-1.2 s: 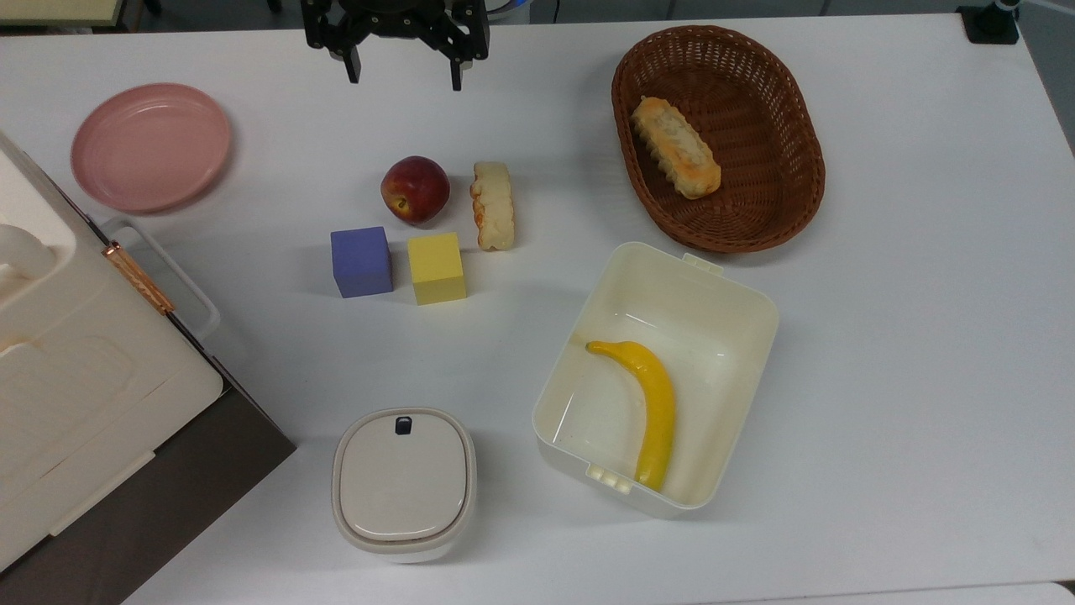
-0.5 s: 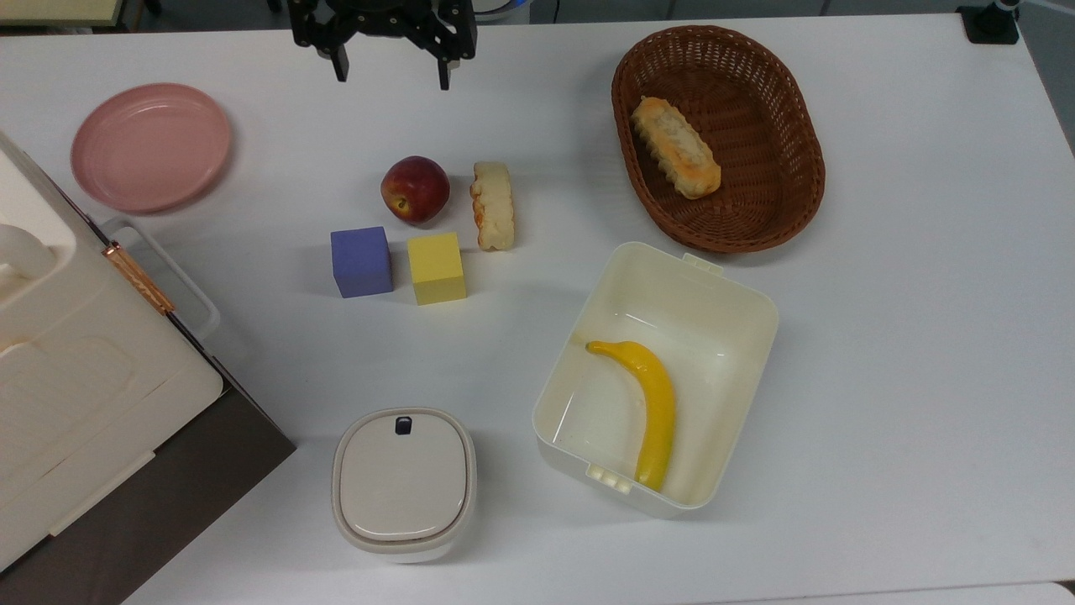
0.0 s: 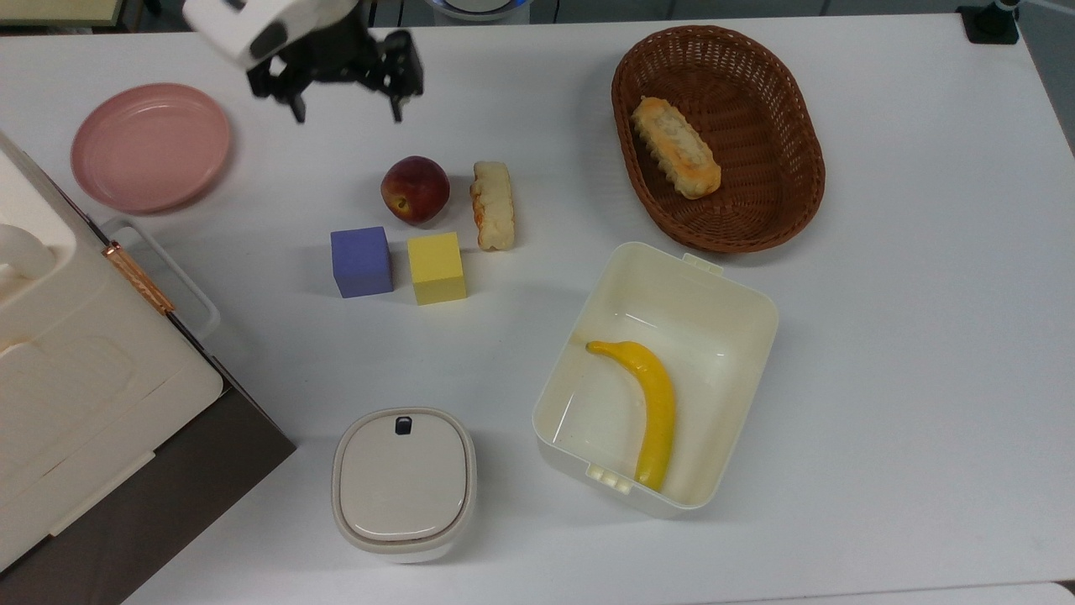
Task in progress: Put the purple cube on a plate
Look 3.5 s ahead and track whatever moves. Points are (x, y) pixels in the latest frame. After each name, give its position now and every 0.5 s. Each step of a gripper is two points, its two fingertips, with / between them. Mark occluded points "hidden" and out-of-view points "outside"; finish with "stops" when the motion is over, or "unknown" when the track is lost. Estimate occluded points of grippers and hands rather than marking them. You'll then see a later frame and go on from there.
purple cube: (361, 262) (361, 262) (363, 262) (349, 260) (270, 214) (165, 135) (132, 117) (134, 124)
gripper: (303, 115)/(392, 114) (267, 194)/(346, 190) (314, 239)/(388, 230) (342, 270)/(392, 264) (246, 227)/(295, 225) (134, 130)/(182, 121) (87, 107)/(154, 97) (160, 157)/(242, 163)

